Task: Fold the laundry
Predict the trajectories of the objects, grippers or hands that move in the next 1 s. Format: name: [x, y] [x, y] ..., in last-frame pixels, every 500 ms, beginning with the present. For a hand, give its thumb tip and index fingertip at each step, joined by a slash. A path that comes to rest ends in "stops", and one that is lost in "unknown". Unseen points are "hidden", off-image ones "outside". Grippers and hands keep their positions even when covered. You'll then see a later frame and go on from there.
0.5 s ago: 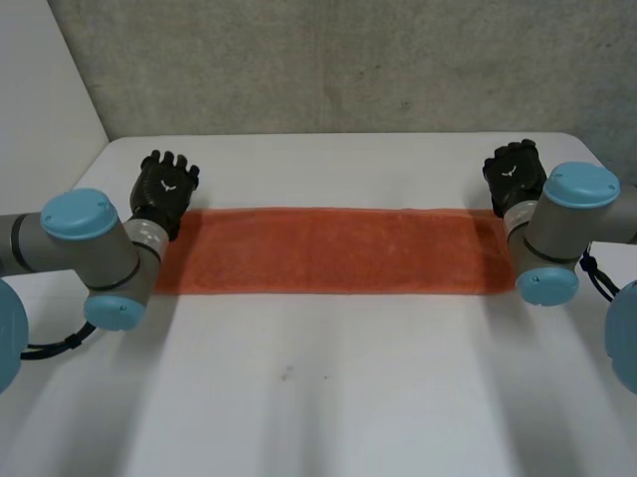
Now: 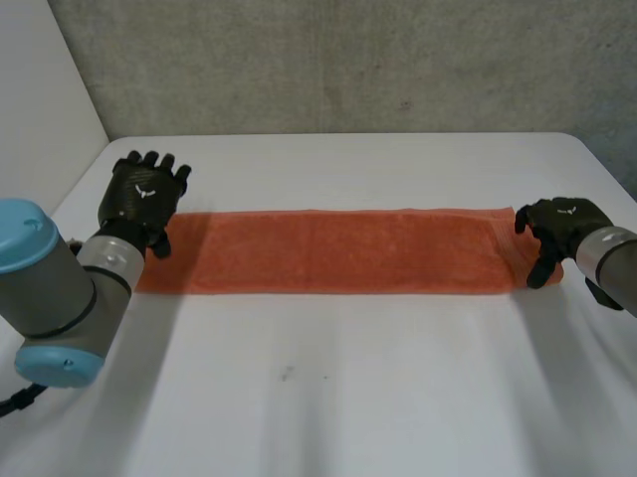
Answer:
orange towel: [341, 251] [346, 250] [391, 260]
left robot hand: [162, 253]/[185, 170] [173, 273]/[198, 191] [171, 276]/[195, 192]
right robot hand: [533, 283]/[520, 230] [538, 275]/[532, 252] [507, 181]/[497, 155]

